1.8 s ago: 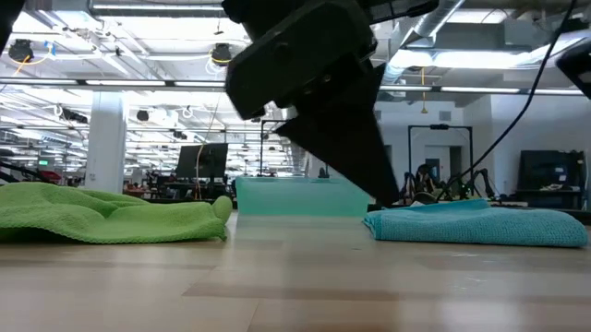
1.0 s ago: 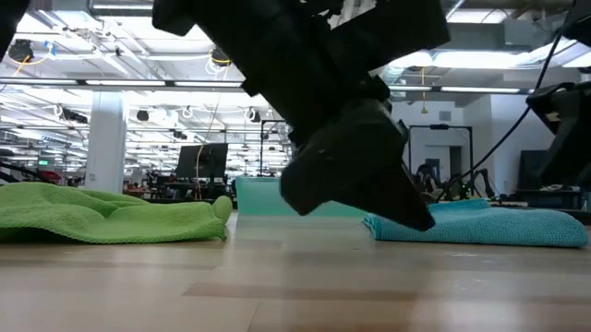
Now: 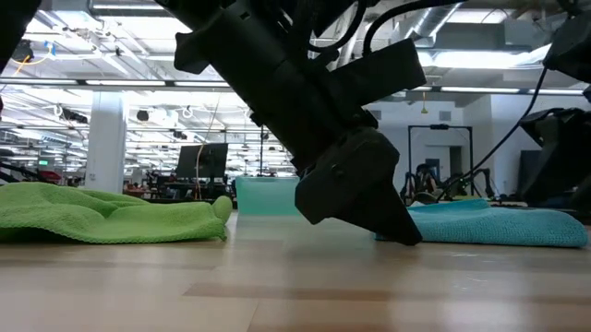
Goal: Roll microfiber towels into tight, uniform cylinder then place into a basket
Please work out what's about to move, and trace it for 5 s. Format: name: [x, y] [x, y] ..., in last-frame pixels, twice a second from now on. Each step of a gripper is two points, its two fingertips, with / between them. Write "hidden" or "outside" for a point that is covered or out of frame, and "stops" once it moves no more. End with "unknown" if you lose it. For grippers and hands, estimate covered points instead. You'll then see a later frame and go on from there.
blue microfiber towel: [475, 224] [479, 225] [481, 227] [482, 228] [483, 226] [483, 224] [482, 223] [480, 223] [473, 224] [457, 226] [445, 226]
robot's left gripper: [400, 225]/[412, 248] [397, 230]/[411, 248] [410, 248]/[411, 250] [449, 224]/[452, 223] [444, 220]/[446, 220] [443, 215]/[445, 215] [443, 214]/[445, 214] [444, 214]/[446, 214] [443, 213]/[446, 212] [442, 211]/[444, 211] [420, 222]/[431, 221]
robot's right gripper: [583, 219]/[529, 209] outside/[542, 238] outside/[566, 248] outside outside outside outside/[587, 275] outside/[540, 256] [579, 222]/[508, 210] [521, 251]/[479, 234] [489, 251]/[461, 239]

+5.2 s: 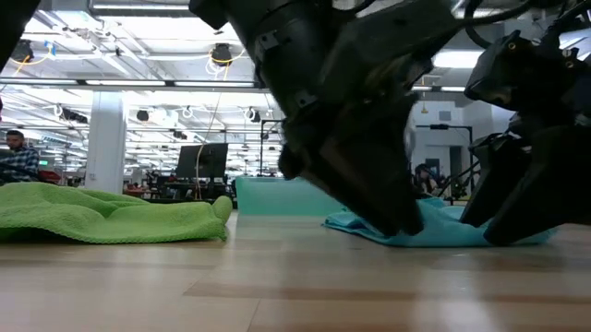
blue microfiber towel: [441, 225] [440, 223] [442, 224] [443, 224] [448, 224] [454, 224] [459, 224] [459, 224] [462, 225] [467, 225] [472, 225]
robot's left gripper: [396, 233]/[415, 232] [435, 182]/[457, 177] [472, 184]/[495, 184] [458, 231]/[478, 236] [419, 248]/[437, 255] [442, 227]/[462, 234] [456, 194]/[475, 202] [457, 223]/[477, 231] [439, 216]/[456, 225] [405, 256]/[419, 264] [397, 276]/[413, 283]
robot's right gripper: [489, 251]/[462, 239] [490, 252]/[462, 240] [489, 251]/[463, 240] [489, 251]/[464, 241] [489, 251]/[464, 241] [492, 251]/[465, 241] [496, 252]/[468, 242] [496, 252]/[468, 242] [496, 252]/[468, 242] [495, 249]/[467, 241] [536, 233]/[500, 228]

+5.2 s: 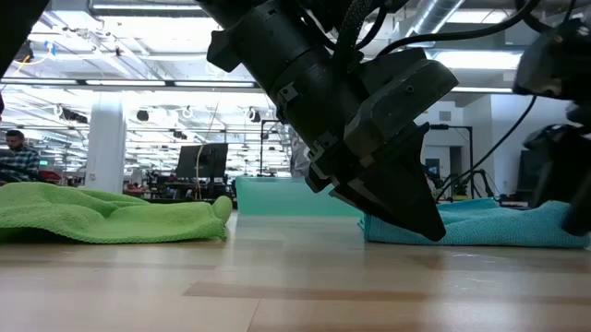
blue microfiber towel: [475, 225] [482, 223] [484, 222] [484, 222] [478, 223] [468, 224] [457, 223] [445, 222] [435, 220] stops
robot's left gripper: [397, 277]/[412, 283] [397, 277]/[413, 283] [397, 277]/[413, 284] [397, 277]/[413, 284] [398, 277]/[414, 283] [398, 277]/[414, 284] [398, 277]/[414, 283] [398, 249]/[412, 258] [415, 213]/[429, 229] [406, 238]/[420, 251] [400, 216]/[413, 230]
robot's right gripper: [583, 243]/[542, 235] outside/[579, 208] outside outside/[565, 182] outside/[549, 218] [569, 254]/[522, 225] [508, 244]/[495, 224] [500, 259]/[491, 241] stops

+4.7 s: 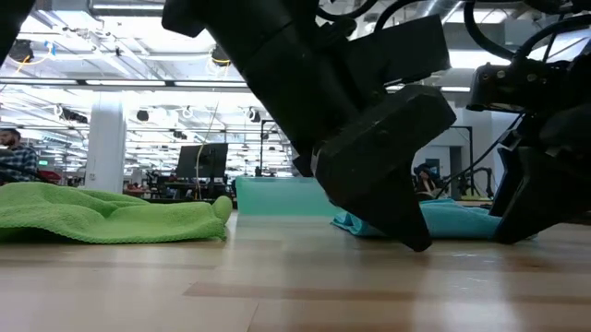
robot's left gripper: [406, 235]/[420, 248] [400, 216]/[414, 229] [394, 201]/[408, 214] [395, 134]/[411, 142] [390, 177]/[403, 185] [355, 218]/[367, 228] [355, 218]/[366, 229] [359, 169]/[370, 181] [396, 160]/[409, 169] [400, 182]/[411, 197] [390, 219]/[399, 236]

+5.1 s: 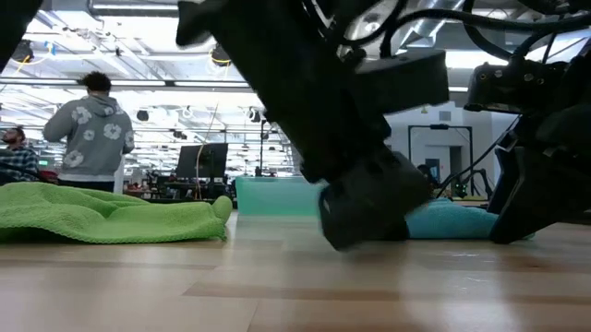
blue microfiber towel: [431, 221] [431, 221] [433, 223] [435, 226] [436, 225] [436, 222] [433, 222] [420, 218] [406, 208] [392, 199] [390, 206]
robot's left gripper: [388, 227]/[397, 245] [382, 255]/[383, 257] [386, 252]/[387, 253] [374, 258]/[374, 259] [377, 230]/[378, 231] [379, 220]/[380, 221] [379, 218]/[380, 219] [379, 217]/[380, 218] [363, 198]/[364, 199] [341, 163]/[342, 163] [320, 179]/[320, 181]
robot's right gripper: [500, 262]/[490, 244] [522, 267]/[500, 244] [577, 242]/[533, 225] outside outside outside/[543, 130] [580, 286]/[494, 228] [508, 286]/[466, 250] [495, 265]/[490, 262] [472, 254]/[470, 253] [459, 253]/[457, 253]

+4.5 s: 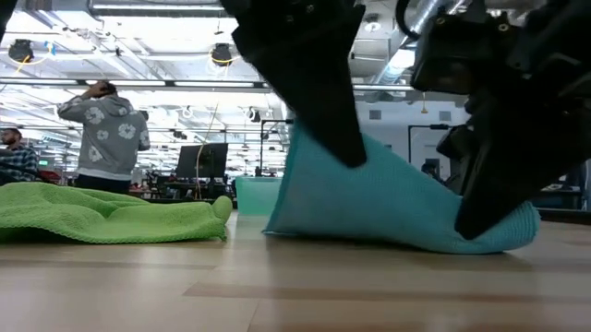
blue microfiber towel: [392, 199] [390, 206] [388, 213] [383, 214] [378, 214] [373, 215] [375, 219] [375, 222] [373, 218] stops
robot's left gripper: [341, 163]/[342, 163] [320, 179]/[320, 181] [285, 176]/[281, 183] [326, 154]/[323, 165] [323, 206]/[323, 220] [325, 187]/[327, 202] [306, 231]/[308, 244] [293, 248]/[295, 261] [293, 251]/[296, 264] [296, 251]/[299, 264] [298, 251]/[302, 263]
robot's right gripper: [472, 254]/[470, 253] [459, 253]/[457, 253] [447, 250]/[446, 251] [429, 247]/[429, 248] [432, 248]/[431, 249] [426, 249]/[426, 250] [429, 250]/[428, 251] [426, 245]/[422, 249] [434, 200]/[426, 208] [475, 124]/[461, 129] [448, 214]/[435, 211]

